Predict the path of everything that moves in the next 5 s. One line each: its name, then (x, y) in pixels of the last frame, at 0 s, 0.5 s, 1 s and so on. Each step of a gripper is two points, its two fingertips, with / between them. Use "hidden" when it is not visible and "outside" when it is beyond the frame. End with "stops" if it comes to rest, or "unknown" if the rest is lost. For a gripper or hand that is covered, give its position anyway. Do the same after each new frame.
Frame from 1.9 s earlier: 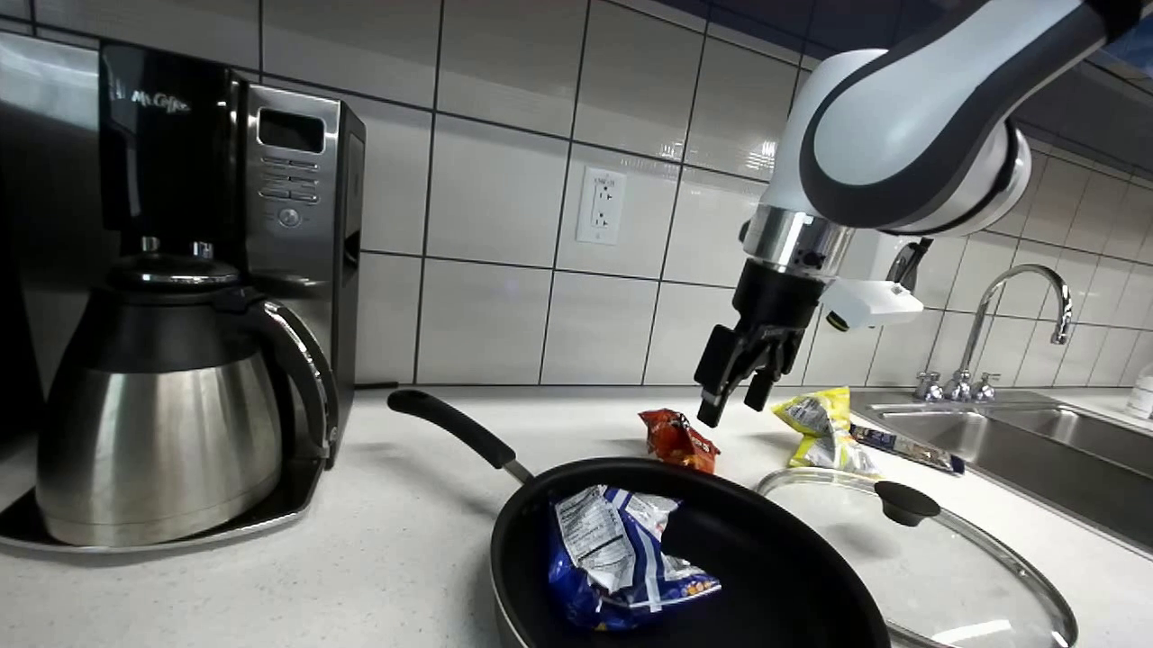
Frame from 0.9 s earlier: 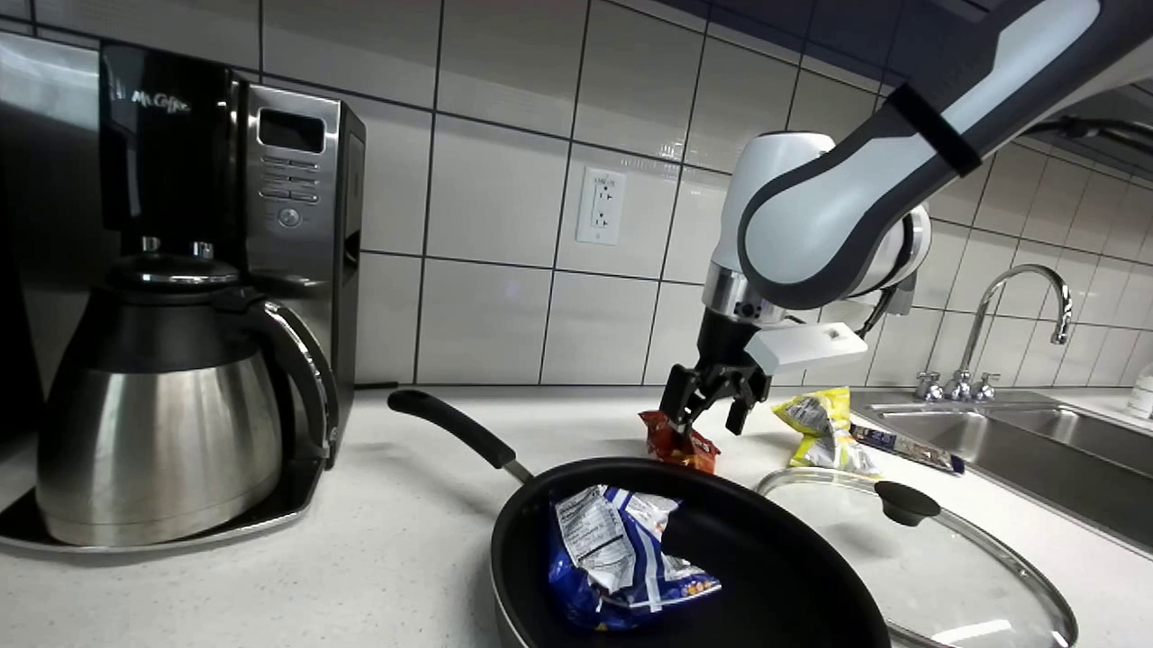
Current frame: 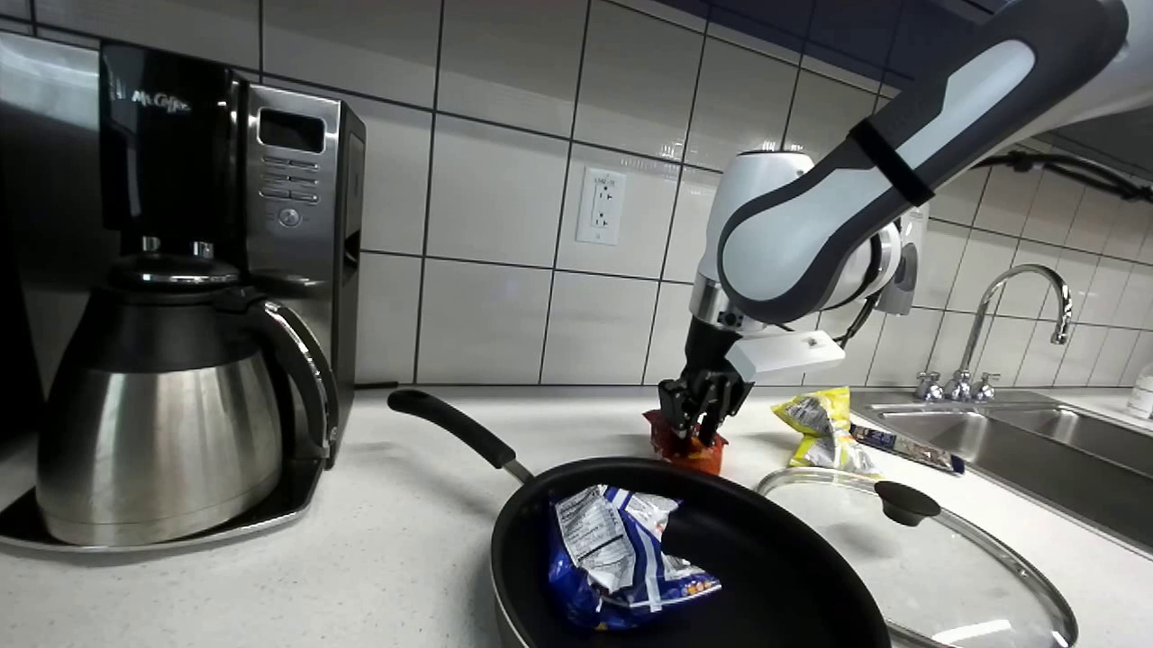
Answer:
red chip bag: (686, 445) (680, 443) (675, 440) (672, 409) (665, 392) (670, 408) (706, 451) (743, 495) (755, 519) (767, 543) (760, 552)
gripper: (703, 443)/(681, 450) (691, 447)/(690, 447) (686, 437)/(686, 437) (682, 397)/(682, 398) (675, 379)/(675, 379) (675, 391)/(674, 392) (706, 425)/(705, 425) (745, 468)/(745, 468) (775, 496)/(775, 497) (780, 523)/(779, 524) (743, 541)/(743, 542)

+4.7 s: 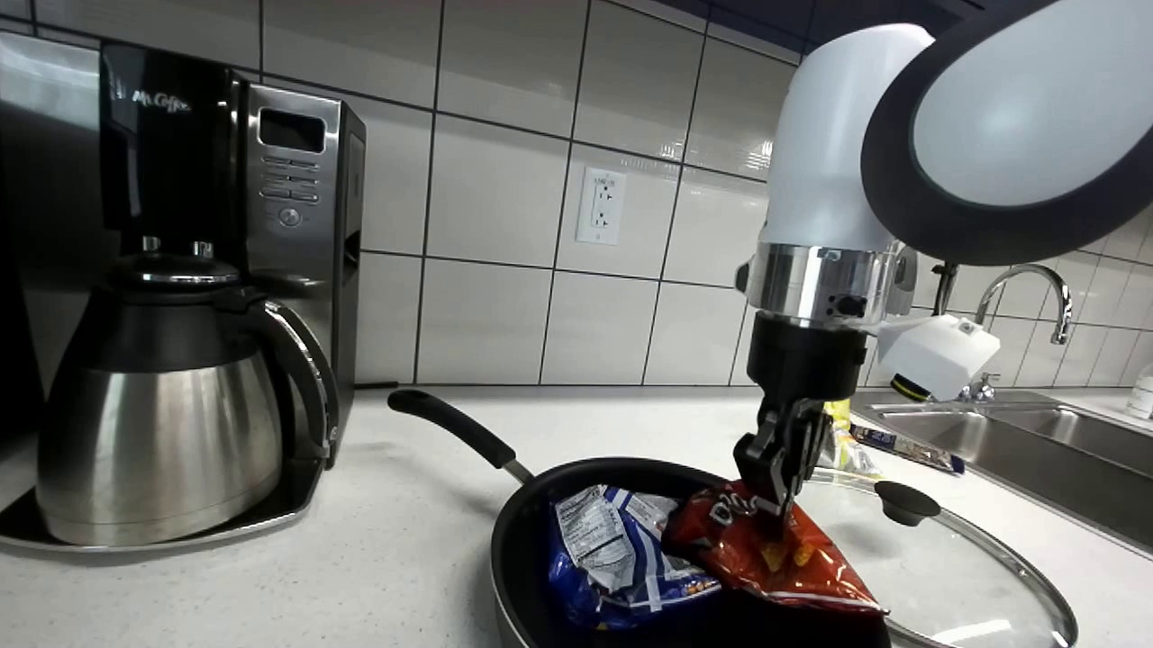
red chip bag: (771, 551) (754, 553) (737, 554) (724, 552) (711, 549) stops
gripper: (769, 530)/(768, 531) (740, 547)/(740, 548) (741, 539)/(741, 539) (734, 525)/(730, 530) (736, 484)/(708, 507) (760, 418)/(719, 442) (822, 394)/(785, 414) (895, 399)/(864, 417) (929, 407)/(895, 424) (912, 413)/(876, 431) (905, 411)/(868, 429)

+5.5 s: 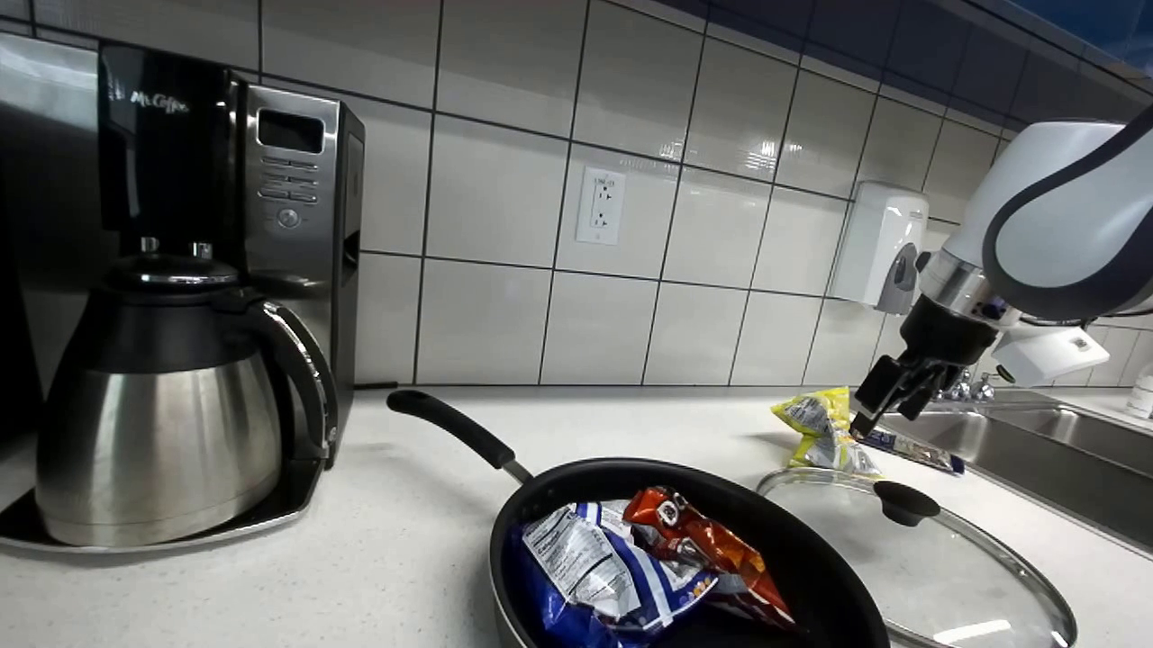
yellow chip bag: (825, 434) (825, 434) (825, 434) (825, 436) (825, 437) (824, 437) (821, 434) (816, 428) (797, 400) (767, 384) (736, 375)
gripper: (902, 415)/(863, 432) (881, 416)/(839, 430) (865, 418)/(819, 429) (857, 424)/(808, 433) (857, 426)/(811, 434) (839, 432)/(822, 436) (834, 432)/(834, 432) (832, 427)/(832, 428) (817, 396)/(817, 396) (785, 374)/(785, 374) (757, 363)/(757, 363)

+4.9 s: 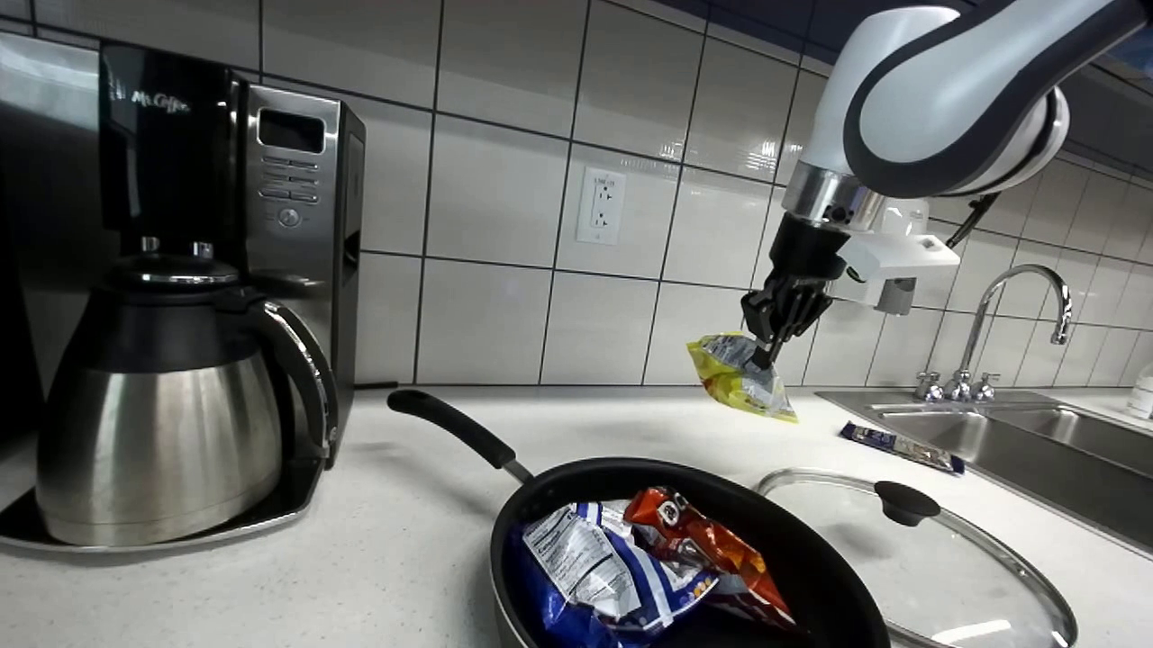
yellow chip bag: (740, 376) (703, 371) (656, 382) (628, 393) (620, 397) (633, 417) (672, 469) (709, 519) (737, 553) (732, 574) (710, 584)
gripper: (761, 365)/(761, 365) (727, 355)/(726, 356) (681, 364)/(681, 364) (655, 373)/(654, 373) (650, 370)/(650, 371) (661, 377)/(661, 377) (701, 434)/(701, 434) (747, 483)/(747, 484) (768, 512)/(768, 513) (763, 540)/(763, 540) (735, 554)/(735, 555)

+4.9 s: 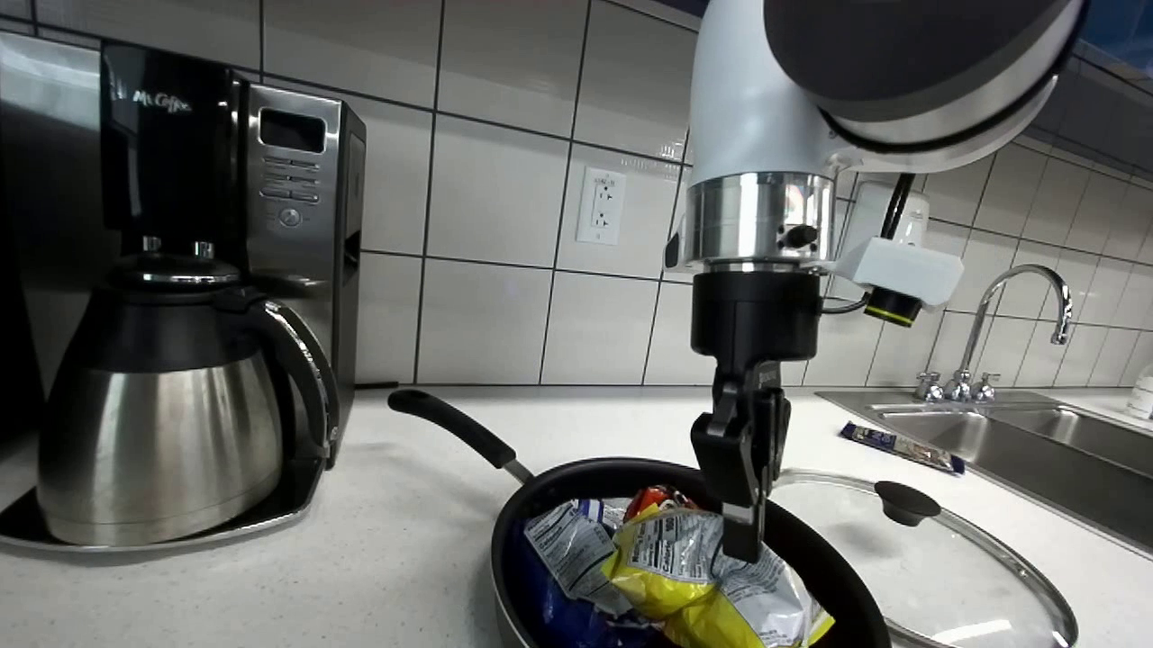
yellow chip bag: (713, 583) (700, 587) (689, 591) stops
gripper: (740, 549)/(740, 549) (722, 564)/(722, 564) (703, 590)/(703, 590) (695, 604)/(695, 604) (696, 586)/(682, 611) (700, 545)/(671, 592) (677, 499)/(650, 534) (690, 448)/(665, 469) (733, 425)/(712, 444) (783, 432)/(757, 452) (850, 426)/(818, 443)

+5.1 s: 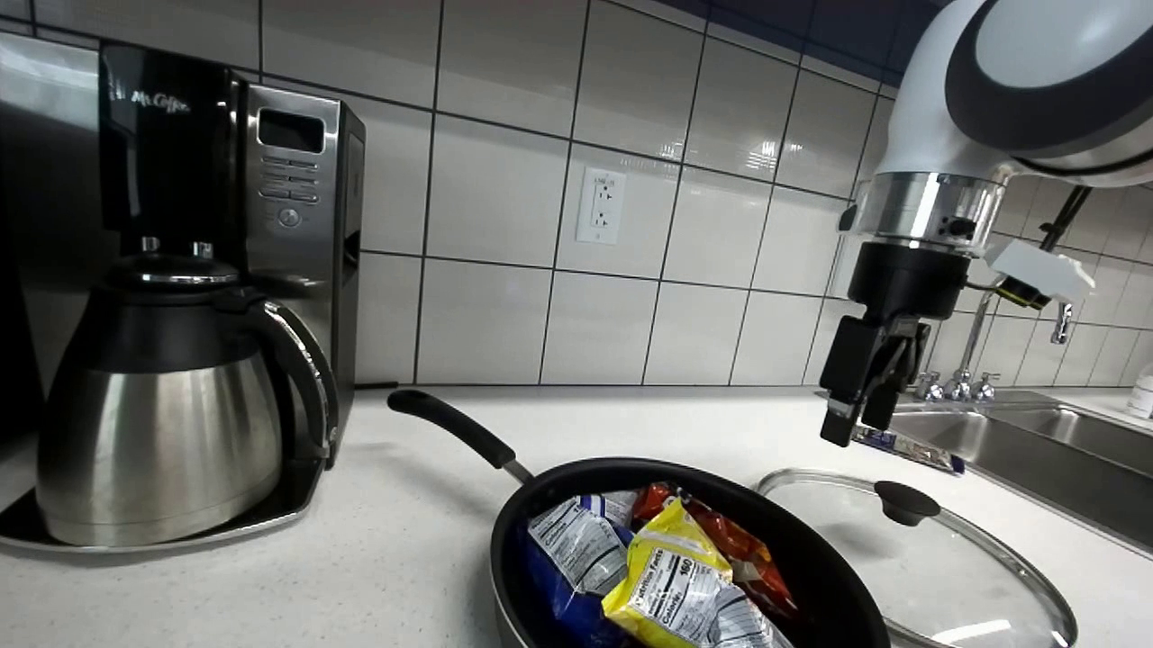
glass lid with black knob: (912, 560) (912, 560) (912, 560) (912, 560) (912, 560) (912, 560) (912, 560) (912, 560) (912, 559) (910, 545) (904, 513)
gripper: (868, 425)/(837, 442) (920, 432)/(889, 449) (950, 452)/(923, 471) (958, 458)/(931, 478) (947, 475)/(922, 500) (927, 479)/(903, 505) (915, 482)/(892, 508) (906, 490)/(885, 515) (902, 497)/(886, 516) (899, 483)/(886, 504) (893, 445)/(880, 466)

